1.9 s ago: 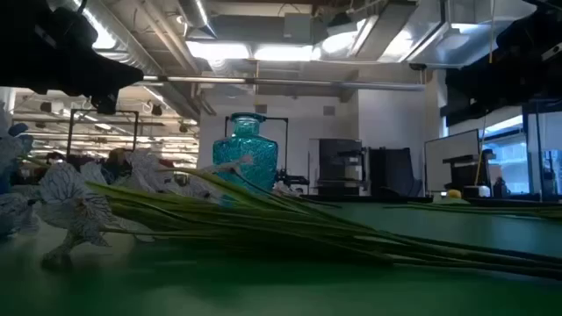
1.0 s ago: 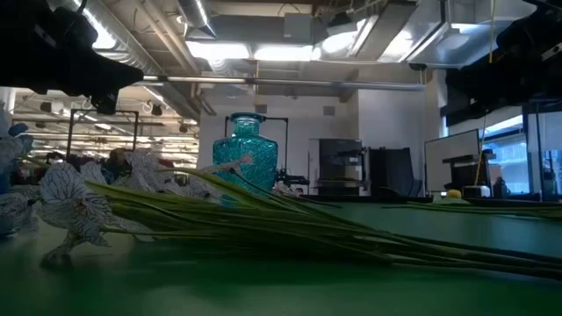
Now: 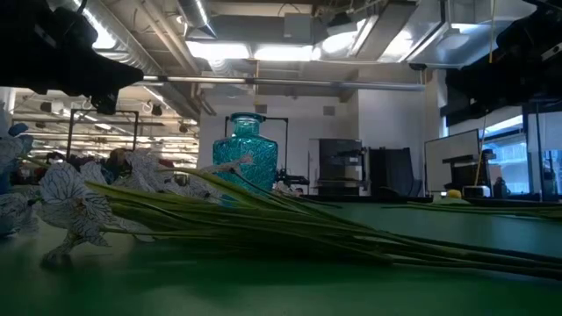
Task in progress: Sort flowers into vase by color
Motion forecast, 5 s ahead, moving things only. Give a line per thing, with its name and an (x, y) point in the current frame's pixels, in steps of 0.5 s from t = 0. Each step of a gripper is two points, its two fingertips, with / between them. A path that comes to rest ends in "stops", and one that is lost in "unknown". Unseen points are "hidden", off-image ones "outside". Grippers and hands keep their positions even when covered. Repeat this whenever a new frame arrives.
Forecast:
red rose: (502, 208) (502, 208) (502, 208) (502, 208) (502, 208) (502, 208) (502, 208) (470, 104) (507, 182) (523, 193) (501, 196)
yellow tulip: (514, 212) (514, 212) (514, 212) (514, 212) (514, 212) (514, 212) (514, 211) (486, 118) (521, 192) (523, 205) (487, 203)
robot's left gripper: (141, 74)/(141, 74) (141, 74)/(141, 74) (141, 74)/(141, 74) (141, 75)/(141, 75) (141, 74)/(141, 74) (141, 75)/(141, 75) (142, 66)/(142, 66) (126, 19)/(126, 19) outside outside outside
robot's right gripper: (448, 84)/(447, 85) (448, 83)/(447, 84) (439, 81)/(438, 83) (460, 146)/(460, 146) (535, 165)/(536, 166) outside outside (488, 114)/(487, 114) outside (528, 186)/(524, 185) (475, 181)/(443, 160)

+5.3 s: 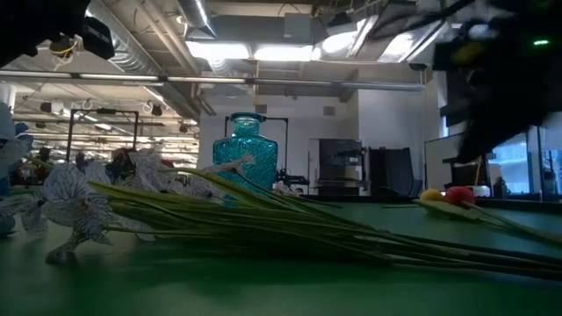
red rose: (487, 212) (486, 212) (483, 212) (475, 208) (466, 179) (502, 62) (512, 53) (437, 68) (371, 64) (341, 68) (305, 55)
yellow tulip: (466, 213) (468, 214) (468, 214) (456, 212) (441, 213) stops
robot's right gripper: (463, 163)/(468, 154) (465, 185)/(483, 187) (459, 205)/(473, 207) (462, 208)/(474, 210) (460, 184)/(461, 184) (429, 44)/(430, 45) outside outside outside outside outside

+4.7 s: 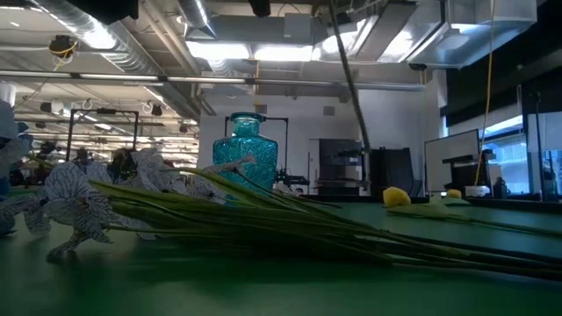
red rose: (350, 77) (274, 39) (253, 51) (246, 53) (244, 59) (238, 67) (215, 58) (206, 60) (177, 73) (150, 138) (145, 167)
teal glass vase: (245, 163) (245, 163) (245, 163) (245, 163) (245, 163) (245, 163) (245, 163) (241, 165) (220, 174) (218, 182) (224, 184)
robot's left gripper: outside outside outside outside outside (244, 31)/(248, 27) (190, 44)/(191, 37) (108, 80)/(108, 75) (18, 133)/(18, 134) (138, 118)/(139, 114) (153, 124)/(155, 122)
robot's right gripper: outside outside outside outside outside outside (374, 46)/(383, 64) (368, 63)/(378, 78) (372, 65)/(381, 81) stops

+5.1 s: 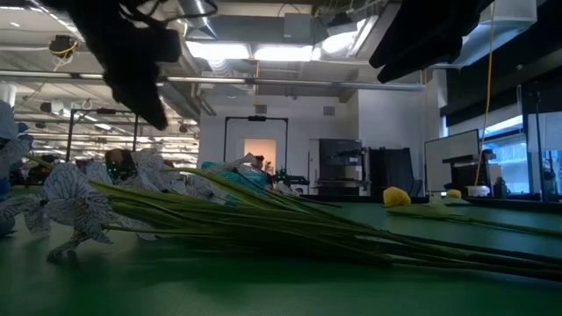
red rose: (145, 167) (145, 167) (145, 167) (145, 167) (140, 166) (136, 166) (130, 165) (126, 165) (127, 165) (132, 165) (136, 165)
teal glass vase: (225, 184) (225, 184) (225, 184) (225, 184) (249, 183) (253, 183) (253, 183) (253, 183) (269, 182) (283, 181) (291, 181)
robot's left gripper: (165, 128)/(167, 126) (183, 139)/(186, 135) (177, 170)/(178, 168) (187, 188)/(185, 188) (211, 173)/(207, 172) (195, 171)/(191, 172) (183, 187)/(180, 190) (195, 204)/(195, 205) (217, 185)/(216, 185) (228, 183)/(228, 183) (245, 176)/(245, 176)
robot's right gripper: (372, 65)/(380, 80) (364, 65)/(373, 78) (318, 105)/(331, 109) (295, 130)/(314, 132) (297, 133)/(314, 134) (298, 135)/(313, 135) (299, 136)/(313, 135) (301, 138)/(314, 137) (294, 144)/(307, 146) (304, 164)/(313, 159) (300, 204)/(307, 201)

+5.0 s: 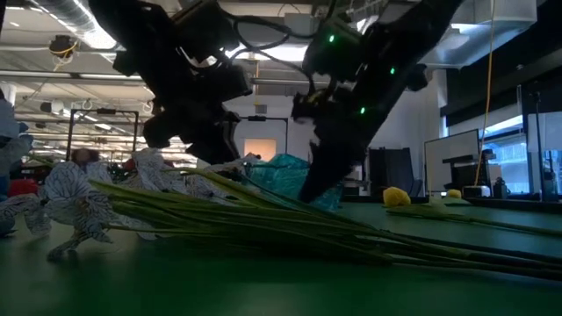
red rose: (136, 165) (143, 162) (128, 77) (132, 154) (171, 92) (188, 66) (203, 63) stops
teal glass vase: (291, 181) (278, 174) (225, 140) (219, 143) (223, 151) (226, 154) (230, 155) (232, 156) (235, 159) stops
robot's left gripper: (245, 176)/(245, 176) (240, 157)/(238, 157) (210, 105)/(206, 101) (225, 102)/(222, 98) (231, 118)/(227, 113) (230, 114)/(227, 109) (242, 97)/(238, 90) (276, 34)/(273, 23) outside outside outside
robot's right gripper: (300, 204)/(307, 201) (272, 194)/(283, 195) (205, 157)/(223, 169) (192, 161)/(213, 172) (199, 182)/(226, 190) (207, 178)/(233, 184) (218, 170)/(242, 175) (223, 158)/(248, 165) (242, 112)/(259, 125) (269, 76)/(283, 90) outside/(320, 33)

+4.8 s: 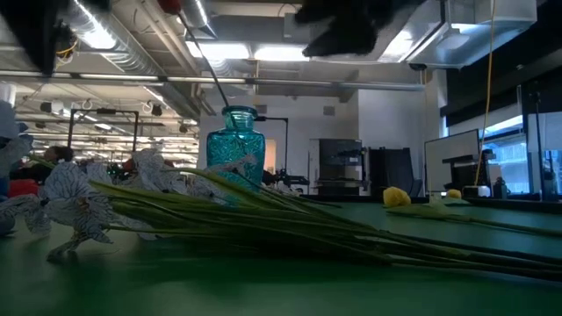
red tulip: (24, 189) (24, 189) (27, 184) (30, 180) hidden hidden (252, 44) (248, 49) (244, 54) (244, 61) (258, 63)
blue flower bunch: (11, 171) (11, 171) (11, 171) (11, 171) (12, 172) (17, 172) (22, 170) stops
robot's left gripper: (46, 79)/(40, 72) outside outside outside outside outside outside outside outside outside outside
robot's right gripper: (298, 18)/(305, 54) outside/(334, 33) outside/(335, 33) outside/(335, 34) (336, 0)/(338, 39) (338, 18)/(344, 47) (340, 24)/(346, 50) (340, 24)/(346, 50) (344, 29)/(349, 55) (346, 28)/(349, 56) (350, 31)/(352, 60)

